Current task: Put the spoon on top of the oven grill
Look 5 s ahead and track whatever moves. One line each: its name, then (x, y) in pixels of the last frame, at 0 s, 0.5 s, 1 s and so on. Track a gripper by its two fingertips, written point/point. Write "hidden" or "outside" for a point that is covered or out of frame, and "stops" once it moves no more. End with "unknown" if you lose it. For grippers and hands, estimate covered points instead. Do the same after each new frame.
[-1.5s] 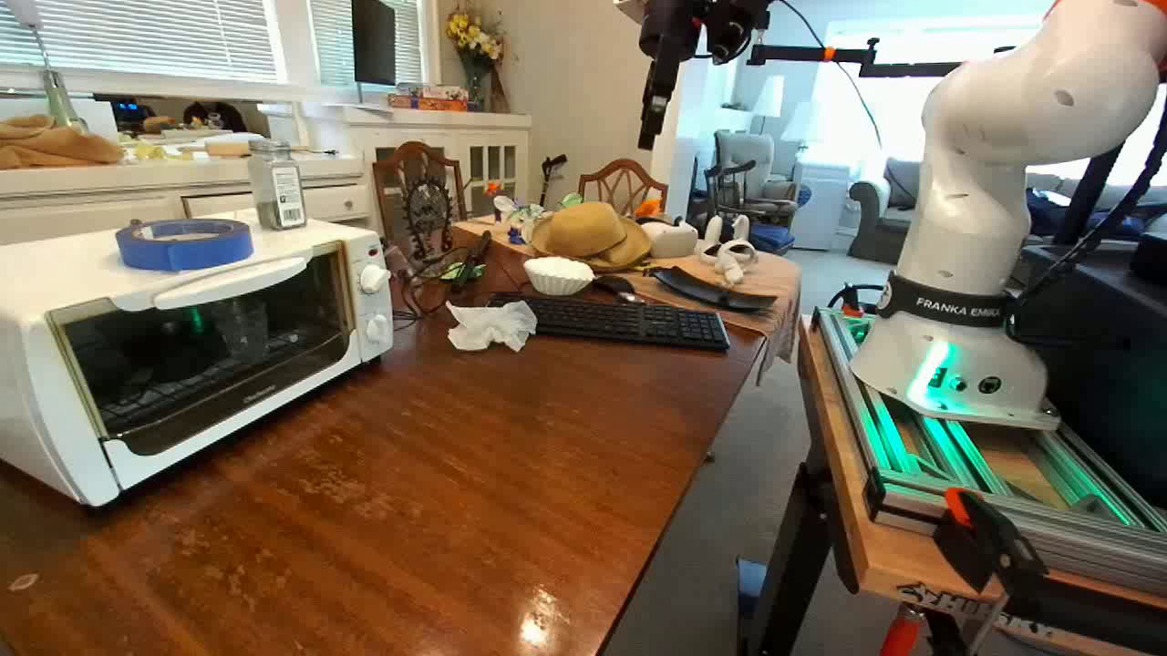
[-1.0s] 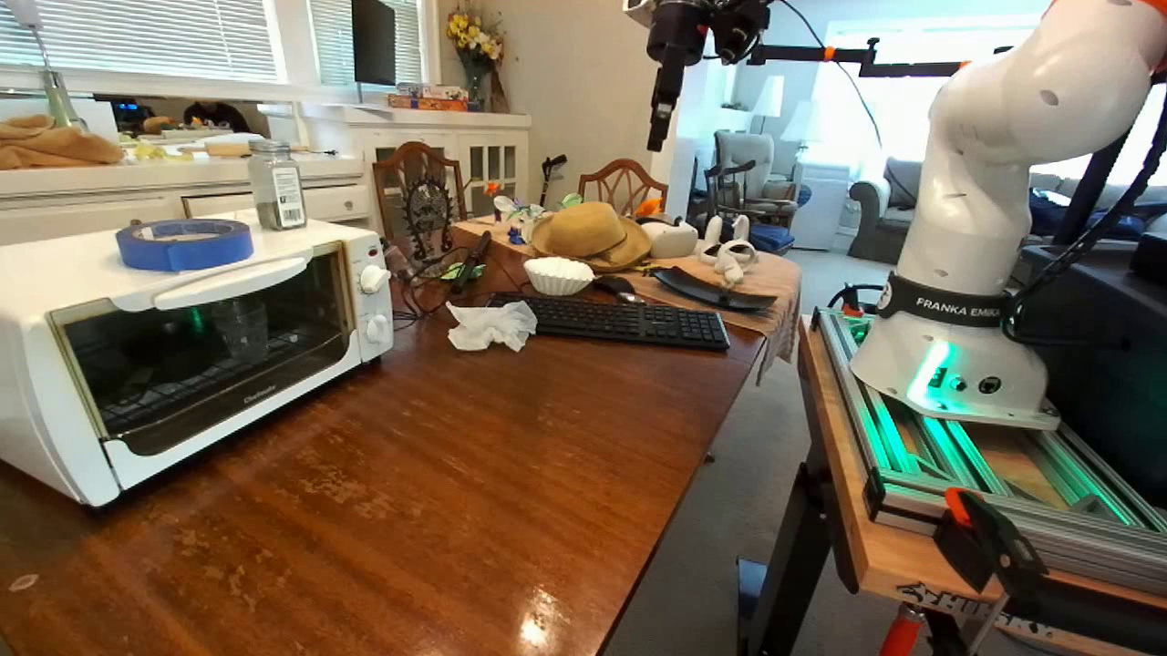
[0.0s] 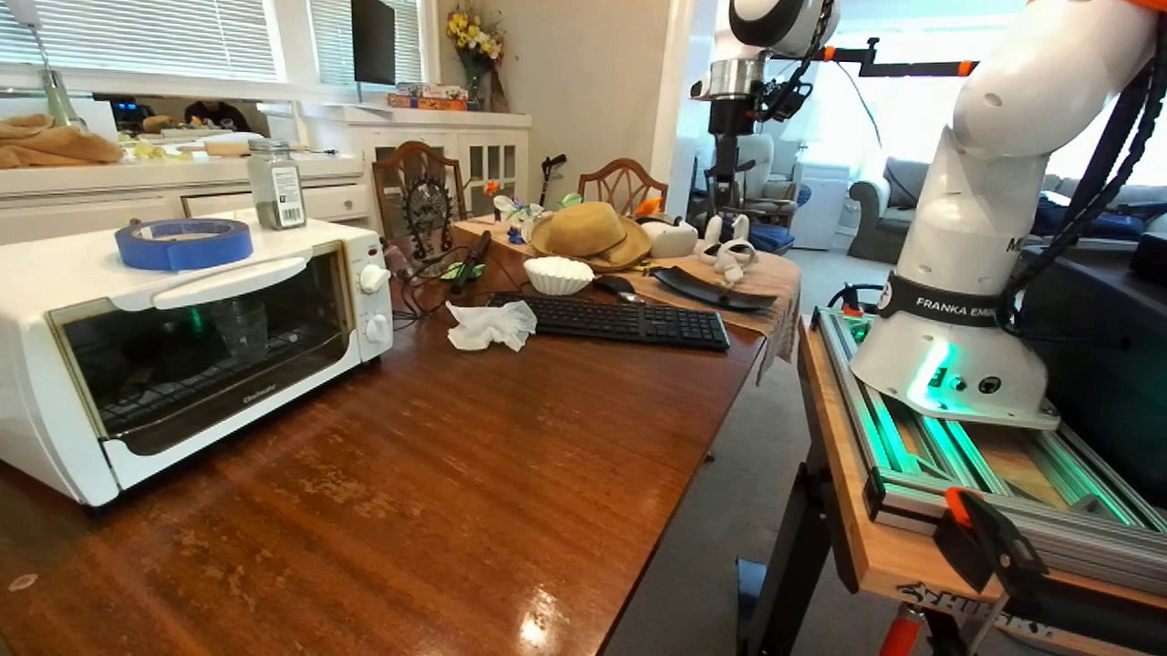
gripper: (723, 202)/(722, 207) (722, 205)/(721, 211) (722, 228)/(720, 238) (701, 243)/(699, 257) (700, 249)/(698, 262) (701, 264)/(700, 278) (690, 277)/(692, 292) (682, 285)/(684, 300) (677, 289)/(679, 305) stops

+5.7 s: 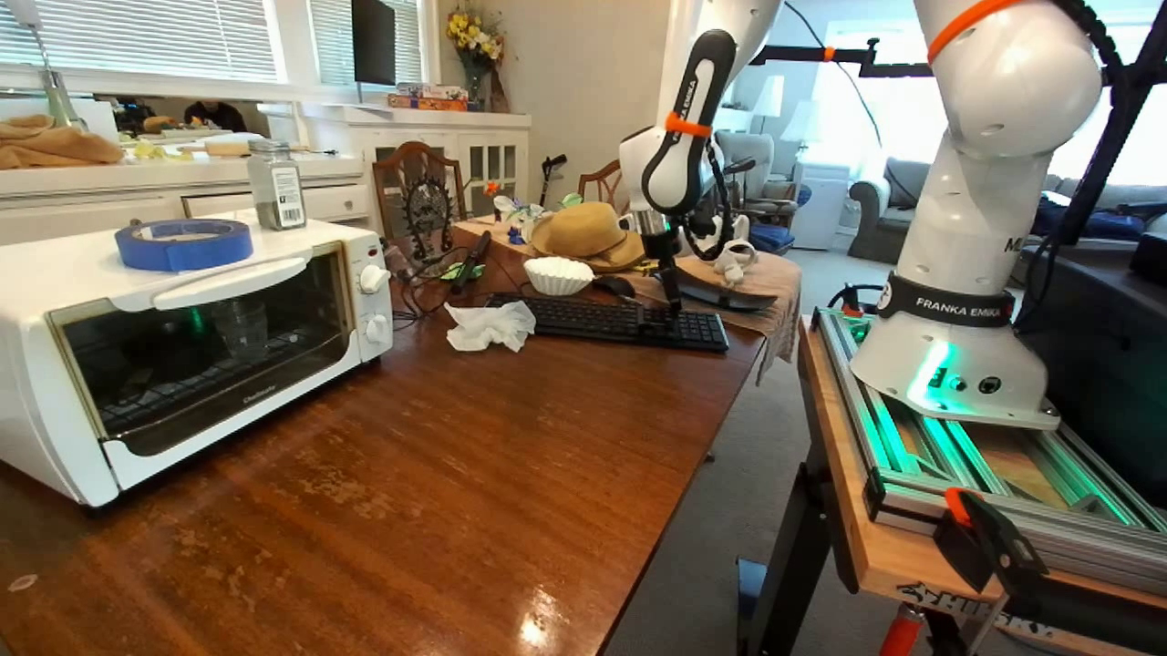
metal spoon: (655, 304) (655, 306) (655, 306) (652, 300) (649, 293) (625, 271) (625, 257) (568, 239) (506, 216) (449, 186) (445, 181)
gripper: (673, 293)/(677, 311) (670, 299)/(677, 317) (672, 303)/(675, 314) (674, 306)/(674, 308) (664, 300)/(664, 300) (635, 277)/(635, 278) (636, 266)/(637, 267) (610, 257)/(611, 258) (512, 229)/(513, 229) (458, 200)/(461, 201) (459, 202)/(462, 203)

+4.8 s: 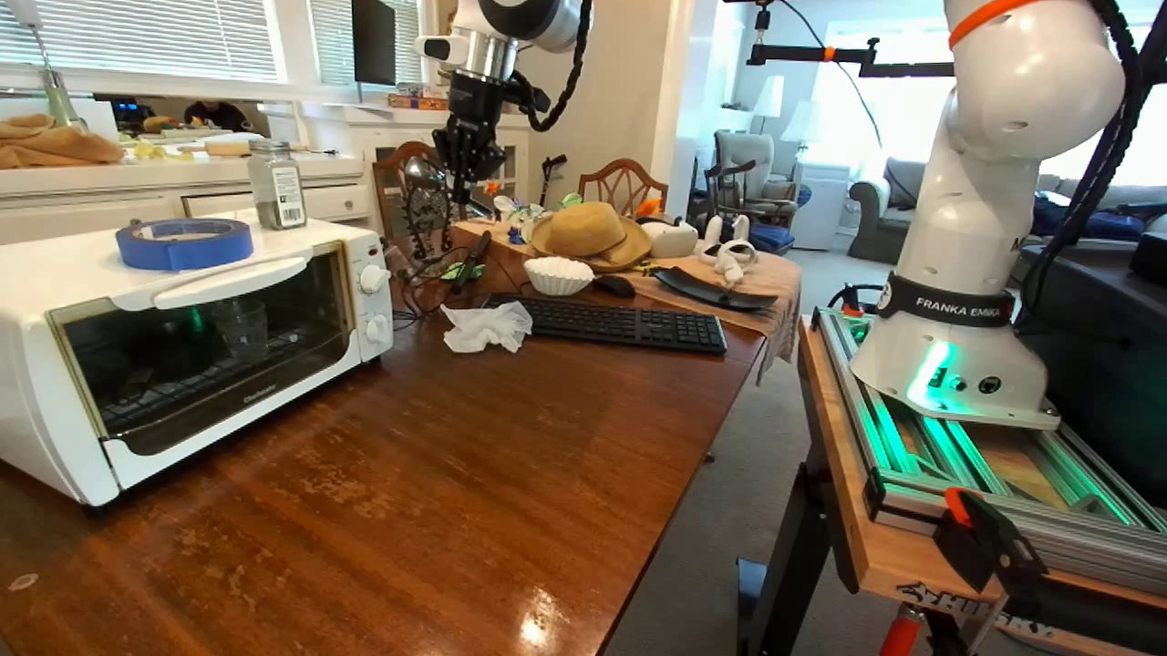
metal spoon: (450, 188) (434, 172) (376, 148) (300, 130) (266, 135) (251, 151) (237, 167) (231, 180) (227, 192) (218, 204) (212, 210)
glass spice jar: (277, 186) (277, 186) (277, 186) (277, 186) (277, 186) (277, 186) (277, 186) (273, 187) (267, 189) (257, 191) (249, 193)
gripper: (460, 203)/(462, 203) (444, 185)/(446, 186) (388, 159)/(390, 160) (310, 136)/(313, 138) (263, 136)/(265, 138) (272, 142)/(275, 144) (260, 166)/(263, 168) (256, 182)/(259, 183) (251, 193)/(254, 195) (242, 207)/(245, 209) (233, 208)/(237, 210)

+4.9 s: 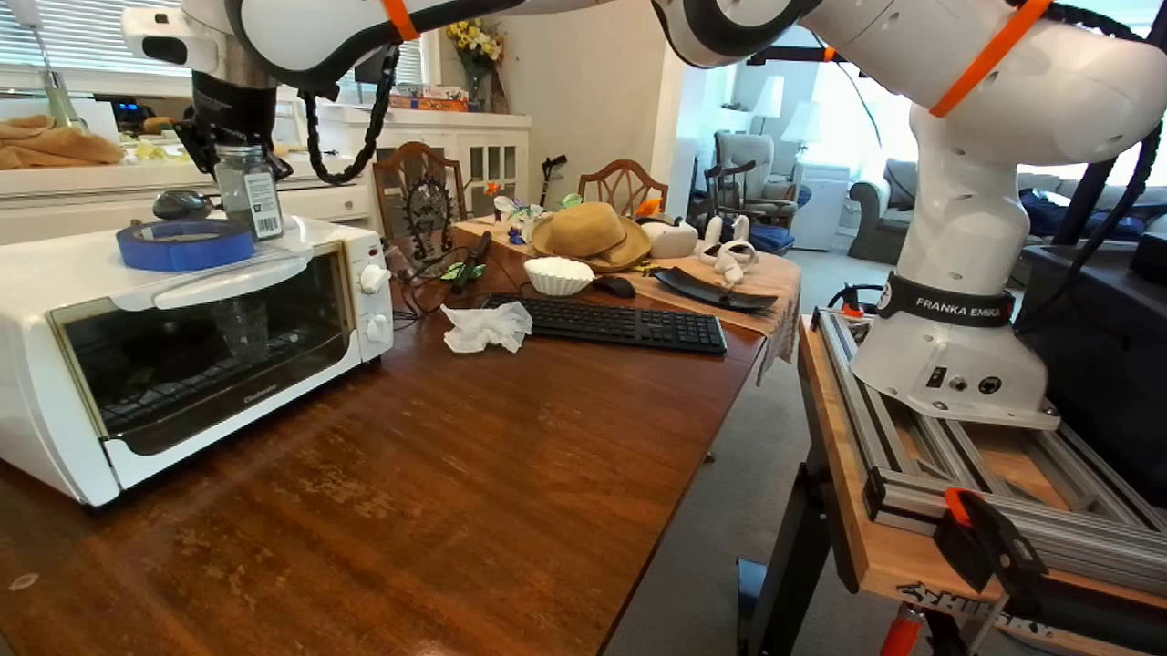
gripper: (234, 208)/(237, 210) (221, 205)/(247, 217) (199, 180)/(262, 210) (226, 131)/(282, 167) (282, 106)/(320, 140) (337, 112)/(356, 146) (336, 113)/(354, 147) (378, 125)/(371, 159) (369, 165)/(352, 199) (366, 188)/(349, 221) (366, 188)/(348, 221)

